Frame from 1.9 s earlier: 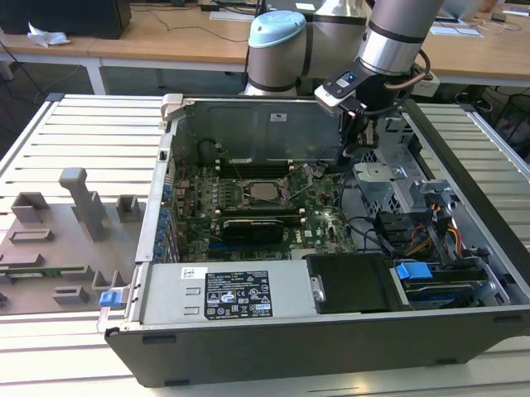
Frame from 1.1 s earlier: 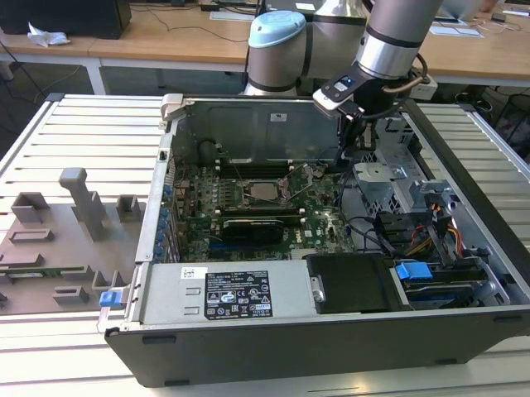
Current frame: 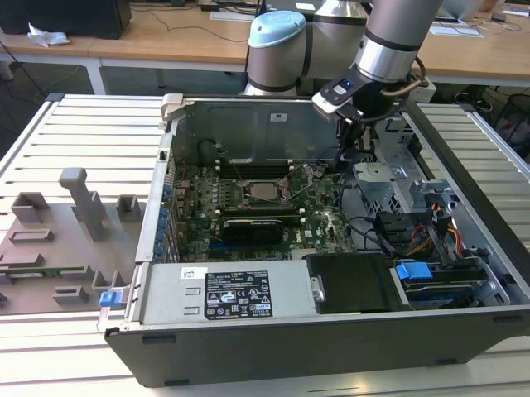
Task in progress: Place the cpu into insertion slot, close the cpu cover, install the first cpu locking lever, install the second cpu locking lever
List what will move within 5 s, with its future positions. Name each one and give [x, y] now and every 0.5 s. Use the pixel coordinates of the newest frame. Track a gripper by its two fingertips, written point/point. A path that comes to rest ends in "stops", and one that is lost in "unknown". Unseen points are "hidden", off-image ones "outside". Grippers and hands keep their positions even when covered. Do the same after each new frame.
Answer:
gripper: [339, 168]/[339, 168] [338, 169]/[338, 169] [338, 171]/[338, 170] [335, 171]/[335, 171] [332, 172]/[332, 171] [329, 172]/[329, 172] [325, 172]/[325, 172] [323, 173]/[323, 173] [312, 176]/[312, 176] [306, 176]/[306, 176] [303, 176]/[303, 176]

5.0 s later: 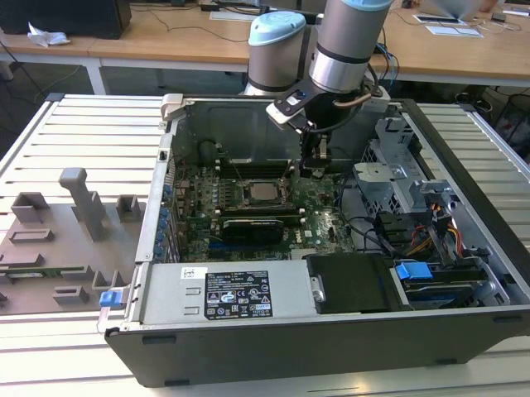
metal CPU socket cover: [289, 179] [287, 178] [285, 178] [283, 178] [268, 187] [265, 190] stops
gripper: [303, 176]/[303, 176] [300, 176]/[300, 176] [298, 176]/[298, 176] [294, 176]/[294, 176] [291, 176]/[291, 176] [287, 176]/[287, 176] [285, 176]/[285, 176] [281, 176]/[281, 176] [279, 176]/[279, 176] [277, 176]/[277, 176] [274, 176]/[274, 176]

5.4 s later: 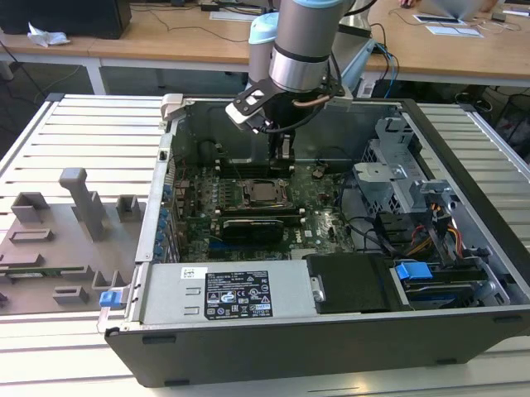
gripper: [273, 176]/[273, 176] [271, 176]/[271, 176] [270, 176]/[270, 176] [268, 176]/[268, 176] [267, 176]/[267, 176] [264, 177]/[264, 176] [262, 177]/[262, 176] [260, 177]/[260, 176] [258, 177]/[258, 176] [255, 177]/[255, 176] [253, 177]/[253, 177]

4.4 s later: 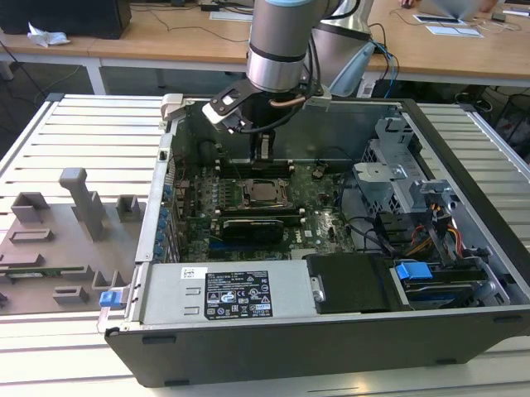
gripper: [255, 177]/[255, 176] [253, 177]/[253, 177] [252, 178]/[252, 178] [250, 182]/[250, 182] [249, 185]/[249, 185] [248, 186]/[248, 186] [247, 188]/[247, 188] [247, 191]/[247, 191] [247, 192]/[247, 192] [253, 193]/[253, 193] [255, 188]/[255, 188]

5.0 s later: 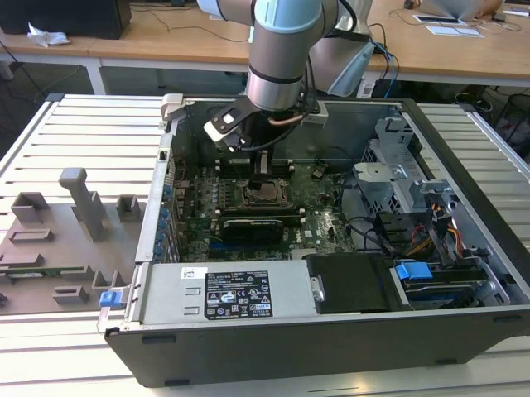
gripper: [255, 188]/[255, 188] [260, 187]/[260, 187] [262, 186]/[262, 186] [262, 185]/[262, 184] [262, 183]/[262, 183] [262, 181]/[262, 181] [262, 179]/[262, 179] [262, 178]/[262, 177] [263, 175]/[263, 175] [263, 173]/[263, 173] [263, 170]/[263, 170]

